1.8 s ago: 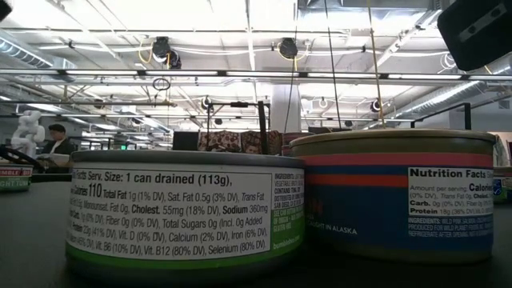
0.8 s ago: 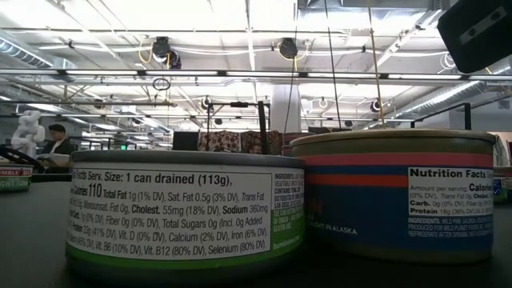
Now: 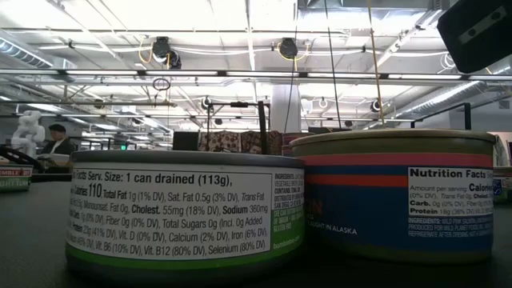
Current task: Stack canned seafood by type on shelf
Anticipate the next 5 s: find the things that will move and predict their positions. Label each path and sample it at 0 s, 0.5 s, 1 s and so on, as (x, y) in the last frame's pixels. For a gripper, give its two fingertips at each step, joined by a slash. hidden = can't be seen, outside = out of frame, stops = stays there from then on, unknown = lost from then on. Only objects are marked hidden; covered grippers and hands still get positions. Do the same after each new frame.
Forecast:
light blue can: hidden hidden hidden (164, 107) (264, 107) (305, 111) (305, 116) (303, 123) (301, 132) (301, 135) (302, 137)
left gripper: outside outside outside (171, 73)/(174, 84) (266, 84)/(264, 90) (304, 95)/(300, 99) (303, 105)/(300, 107) (301, 114)/(298, 115) (299, 123)/(297, 123) (300, 122)/(297, 121) (302, 115)/(300, 113)
right gripper: outside outside outside outside (401, 98)/(398, 91) (385, 100)/(382, 94) (369, 107)/(366, 102) (365, 110)/(362, 106) stops

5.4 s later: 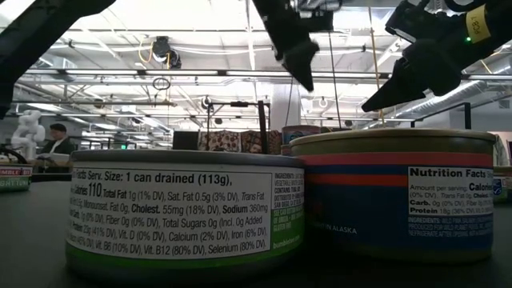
left gripper: (311, 92)/(307, 89) (284, 48)/(288, 46) (256, 37)/(258, 35) (303, 11)/(301, 8) (329, 9)/(327, 4) (346, 13)/(345, 6) (346, 14)/(345, 7) (346, 24)/(346, 14) (346, 25)/(346, 16) (345, 29)/(345, 20) (345, 34)/(345, 25)
right gripper: (365, 112)/(362, 107) (371, 94)/(368, 89) (408, 39)/(404, 33) outside outside outside outside outside outside outside outside

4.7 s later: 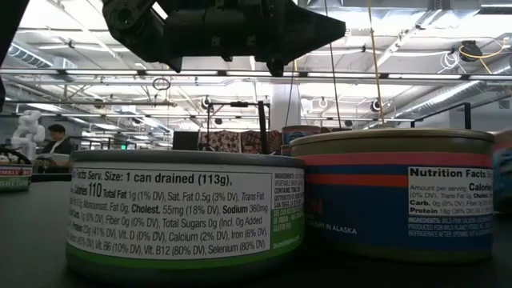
blue and pink salmon can: (510, 170) (508, 177) (506, 184) (506, 186) (504, 184) (462, 162) (419, 140) (386, 122) hidden hidden hidden
left gripper: (345, 32)/(345, 23) (345, 35)/(345, 26) (345, 37)/(345, 29) (345, 39)/(345, 31) (345, 39)/(345, 31) (344, 42)/(344, 34) (344, 44)/(344, 36) (343, 47)/(343, 39) stops
right gripper: outside outside outside outside outside outside outside (383, 118)/(388, 120) (379, 138)/(384, 138) (386, 157)/(391, 155) (389, 163)/(394, 162)

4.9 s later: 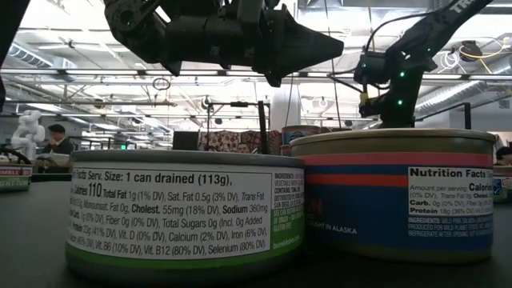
left gripper: (342, 51)/(342, 43) (342, 51)/(342, 43) (342, 52)/(342, 44) (339, 63)/(340, 55) (338, 68)/(338, 61) stops
right gripper: (390, 163)/(394, 162) (389, 164)/(394, 162) (381, 152)/(388, 152) (390, 120)/(395, 119) (441, 84)/(447, 81) outside outside outside outside outside (510, 168)/(506, 168)

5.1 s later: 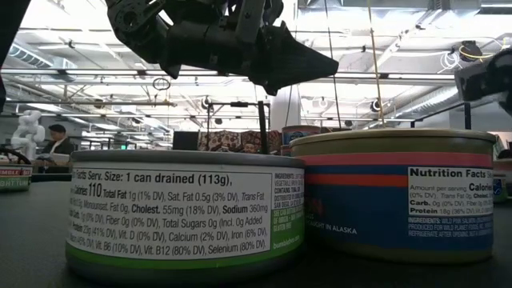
gold-rimmed blue can: (507, 174) (480, 143) (430, 137) hidden hidden hidden hidden hidden hidden hidden hidden
left gripper: (337, 71)/(338, 63) (337, 72)/(338, 64) (337, 72)/(337, 64) (336, 74)/(336, 67) (334, 79)/(335, 71) (333, 82)/(334, 75) (333, 82)/(334, 75) (334, 82)/(334, 74) (334, 82)/(334, 74) (332, 85)/(333, 78) (330, 92)/(331, 84)
right gripper: (510, 168)/(506, 168) (488, 137)/(478, 139) (423, 132)/(427, 133) (400, 136)/(403, 136) (395, 138)/(398, 138) (391, 141)/(395, 141) (395, 148)/(399, 147) (398, 155)/(403, 154) (390, 140)/(395, 137) (382, 125)/(387, 122) (388, 142)/(395, 140)

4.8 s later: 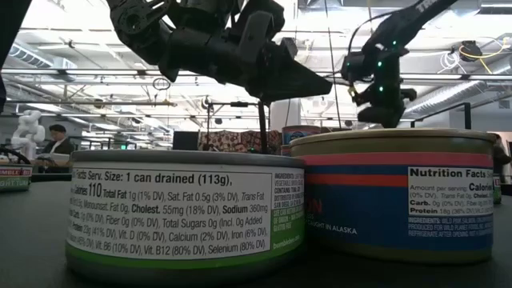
blue and pink salmon can: (392, 195) (392, 195) (392, 195) (392, 195) (392, 195) (392, 195) (392, 195) (392, 195) (392, 195) (390, 194) (354, 190)
green and white tuna can: (186, 216) (186, 216) (186, 216) (186, 216) (186, 216) (186, 216) (186, 216) (186, 216) (186, 216) (186, 216) (167, 216)
right gripper: (387, 137)/(394, 134) (390, 151)/(397, 148) (391, 159)/(398, 156) (389, 143)/(395, 141) (386, 128)/(391, 125) (386, 101)/(391, 99) outside (485, 100)/(510, 90) (408, 87)/(491, 122) (414, 142)/(485, 180) (418, 158)/(436, 168)

